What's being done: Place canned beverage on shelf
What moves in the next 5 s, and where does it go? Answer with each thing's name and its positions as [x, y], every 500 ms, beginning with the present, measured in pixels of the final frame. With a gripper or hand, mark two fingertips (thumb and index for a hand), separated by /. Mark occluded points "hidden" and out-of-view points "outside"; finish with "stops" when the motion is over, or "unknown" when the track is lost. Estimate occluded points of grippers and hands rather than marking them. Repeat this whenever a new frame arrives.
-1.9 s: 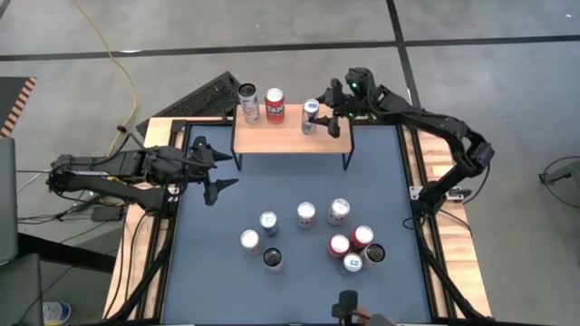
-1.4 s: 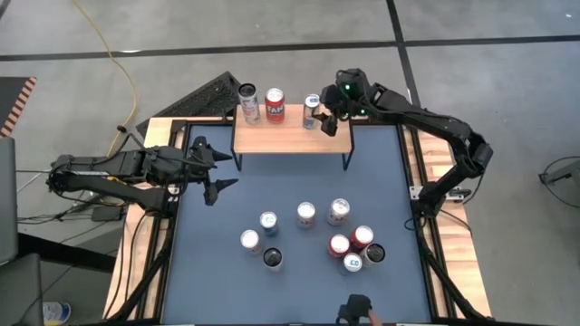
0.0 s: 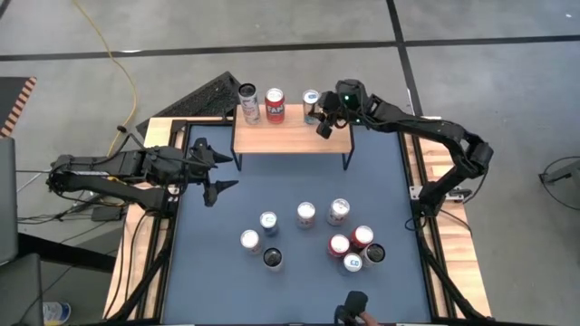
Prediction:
human hand: [357, 324]/[360, 313] [355, 320]/[356, 308] [355, 320]/[357, 309] [362, 322]/[368, 311] [377, 324]/[384, 311] outside outside outside outside outside [349, 324]/[352, 314]
robot's right gripper: [311, 112]/[315, 103] [313, 122]/[313, 112] [312, 124]/[312, 110] [315, 117]/[317, 102] [326, 120]/[334, 107] [327, 131]/[337, 119] [307, 129]/[320, 113] [309, 119]/[324, 103] [301, 115]/[316, 99] [306, 114]/[314, 104] [304, 118]/[309, 108]

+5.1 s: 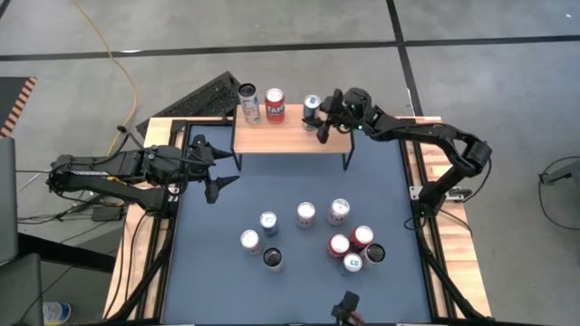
slim blue and silver can: [311, 113] [304, 118] [305, 111] [306, 105] [303, 95] [302, 102] stops
human hand: [349, 324]/[352, 314] [344, 323]/[343, 313] [343, 317]/[344, 305] [343, 312]/[346, 298] [334, 300]/[336, 286] [333, 302]/[335, 288] stops
robot's right gripper: [305, 117]/[309, 107] [300, 121]/[302, 110] [299, 114]/[300, 103] [302, 109]/[303, 97] [296, 102]/[298, 91] [298, 108]/[298, 97] [297, 108]/[298, 96] [295, 112]/[296, 101] [295, 113]/[296, 101] stops

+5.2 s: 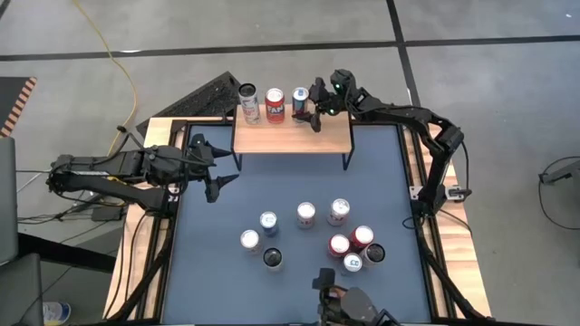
human hand: [330, 302]/[333, 289] [341, 304]/[344, 292] outside outside outside outside outside outside outside outside outside
robot's right gripper: [293, 114]/[296, 98] [299, 112]/[302, 94] [331, 126]/[333, 107] [336, 175]/[337, 153] [343, 208]/[341, 186] [346, 216]/[338, 195] [345, 216]/[342, 194] [338, 215]/[342, 194] [336, 216]/[341, 196] [338, 218]/[341, 198] [338, 215]/[340, 201]

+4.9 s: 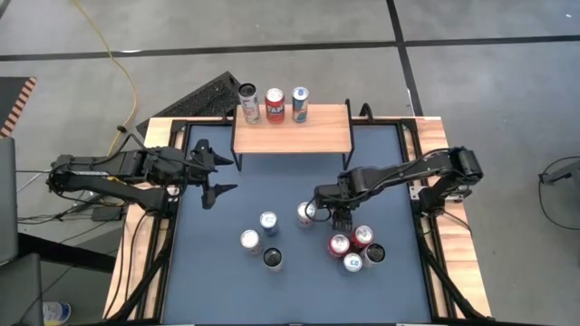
silver Diet Coke can: [338, 212] [340, 199] [333, 156] [335, 115] [332, 104] [331, 103] [330, 109] [331, 111] [335, 111] stops
human hand: outside outside outside outside [379, 322]/[391, 308] [380, 320]/[390, 306] [379, 318]/[383, 303] [379, 317]/[381, 299] [378, 316]/[381, 296] [382, 315]/[385, 294] [399, 322]/[408, 310]
robot's right gripper: [337, 216]/[340, 201] [338, 203]/[340, 189] [339, 156]/[341, 142] [339, 115]/[343, 101] [336, 106]/[338, 91] [336, 106]/[338, 93] [332, 113]/[333, 100] [333, 113]/[334, 100] [331, 110]/[333, 94] [330, 106]/[332, 88] [343, 95]/[349, 77]

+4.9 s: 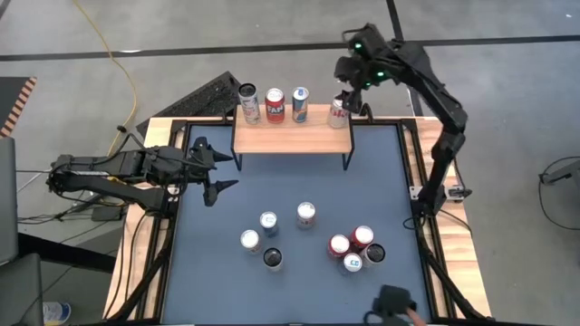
silver Diet Coke can: [339, 110] [339, 110] [336, 110] [334, 110] [332, 110] [332, 110] [330, 109] [328, 109] [327, 108] stops
robot's right gripper: [337, 96]/[342, 77] [357, 99]/[360, 94] [354, 115]/[354, 115] [345, 114]/[345, 114] [344, 104]/[344, 104] [344, 112]/[344, 112] [343, 108]/[343, 108] [345, 104]/[345, 104] [335, 116]/[335, 116] [334, 113]/[334, 113] [336, 108]/[336, 108]

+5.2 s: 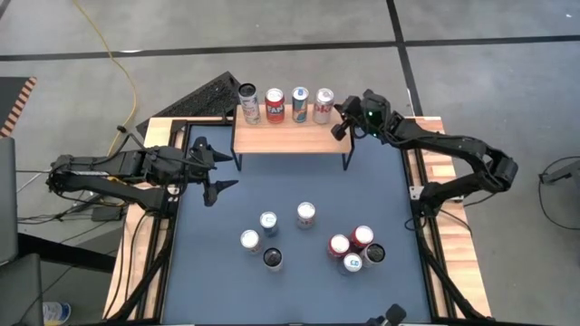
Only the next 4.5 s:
robot's right gripper: [335, 106]/[335, 106] [337, 113]/[337, 113] [324, 111]/[324, 111] [321, 106]/[325, 99] [324, 103]/[331, 93] [322, 107]/[336, 92] [321, 106]/[335, 92] [323, 109]/[336, 95] [321, 109]/[333, 96] [331, 113]/[341, 101]

